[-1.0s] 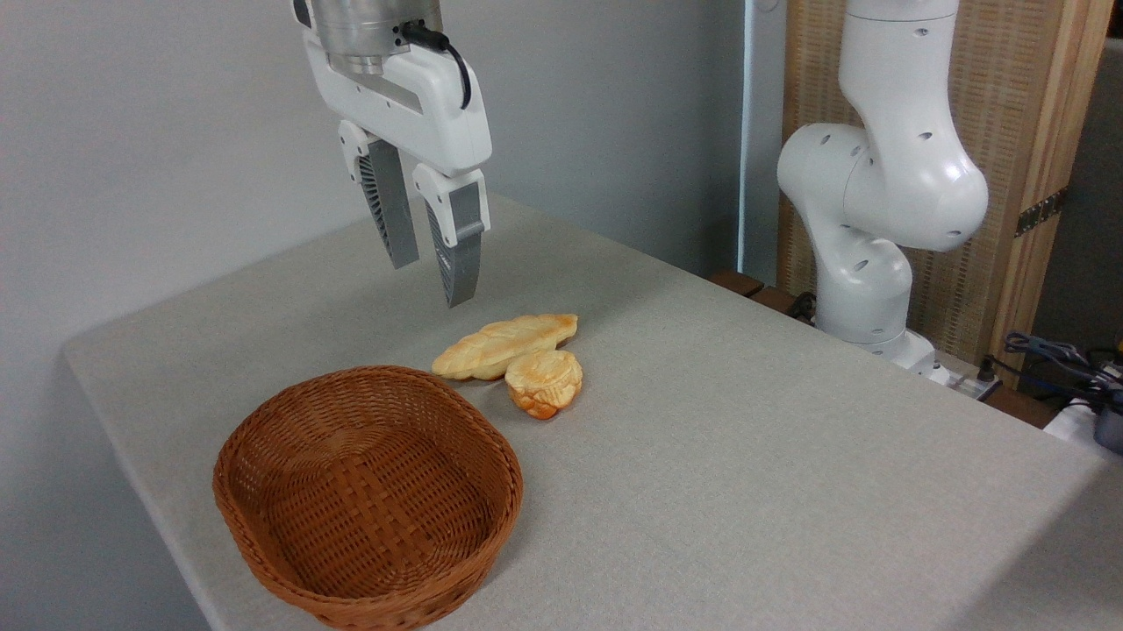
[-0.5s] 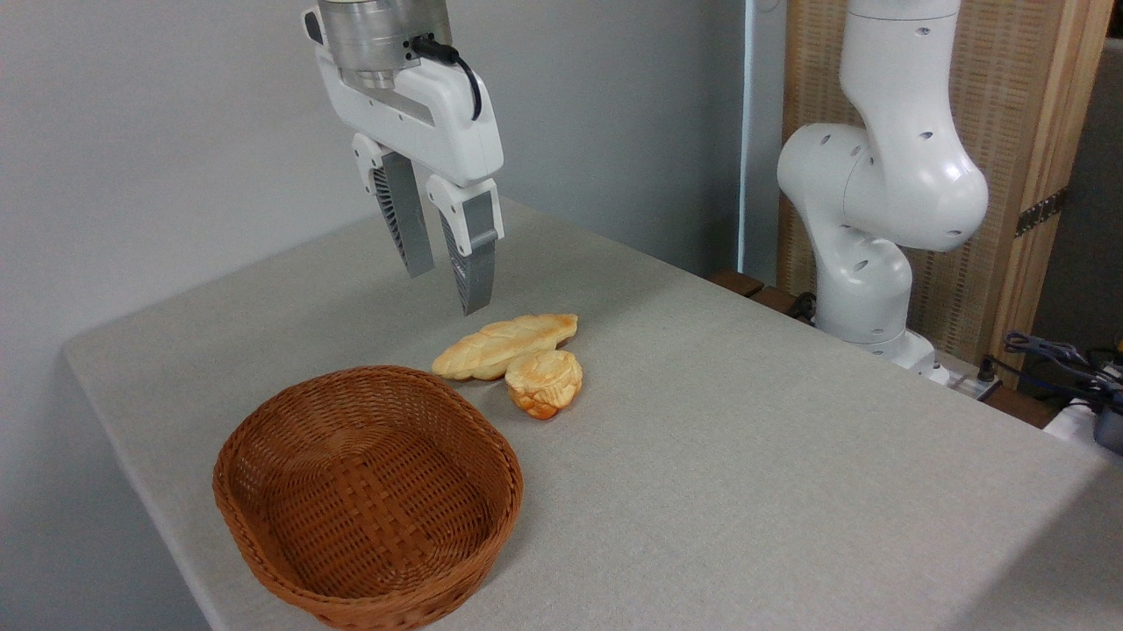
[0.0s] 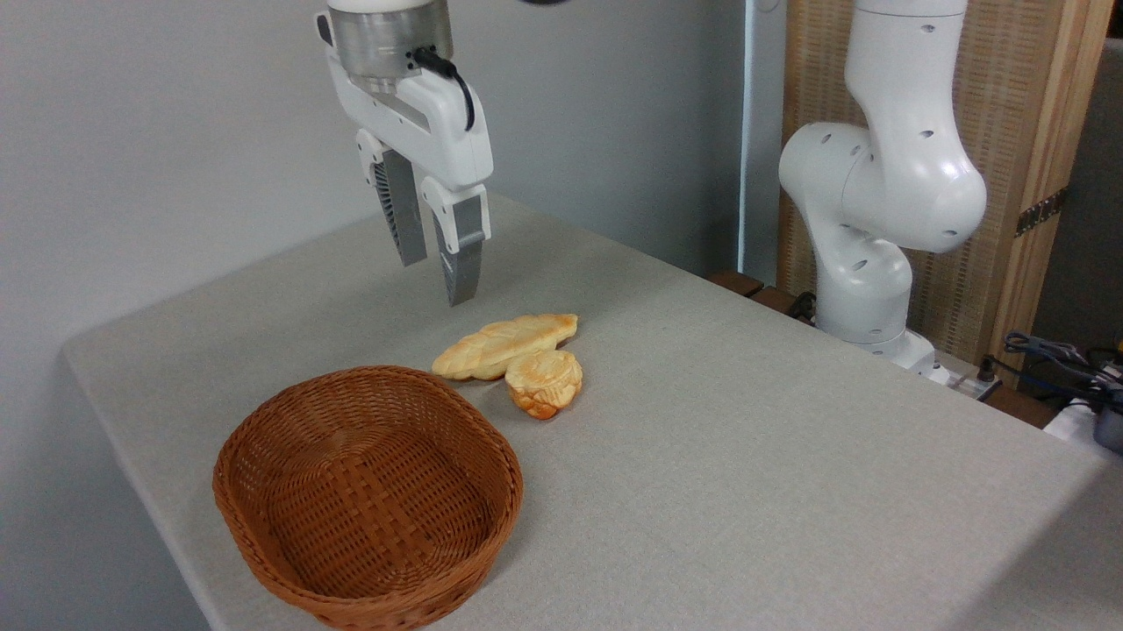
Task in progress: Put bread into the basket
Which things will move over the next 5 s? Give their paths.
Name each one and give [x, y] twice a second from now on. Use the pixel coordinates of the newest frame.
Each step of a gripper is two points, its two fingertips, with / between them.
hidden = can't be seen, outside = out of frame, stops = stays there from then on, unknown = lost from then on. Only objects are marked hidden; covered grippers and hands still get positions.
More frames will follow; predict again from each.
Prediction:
long ridged bread roll: [504, 347] [504, 347] [504, 347] [506, 349] [509, 349] [508, 348] [504, 344] [497, 317] [441, 309] [394, 354] [372, 418]
robot gripper: [414, 261]/[461, 301] [437, 275]/[477, 319] [457, 300]/[494, 343] [475, 323]/[506, 363] [481, 331]/[509, 370] [481, 331]/[507, 367] [481, 331]/[497, 355] [474, 309]/[488, 326] [419, 302]/[435, 319] [363, 329]/[385, 353] [327, 365]/[357, 401]

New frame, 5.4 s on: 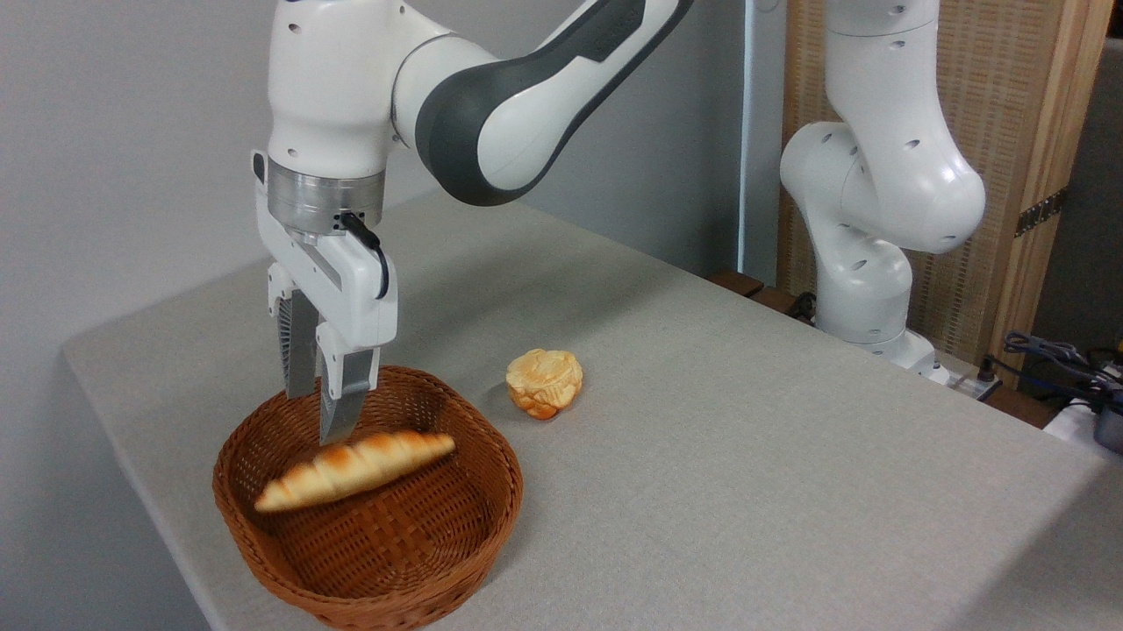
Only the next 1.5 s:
long ridged bread roll: [354, 470] [365, 503] stops
robot gripper: [298, 394]/[335, 440] [337, 366]/[376, 412] [403, 318]/[453, 357] [440, 291]/[505, 324]

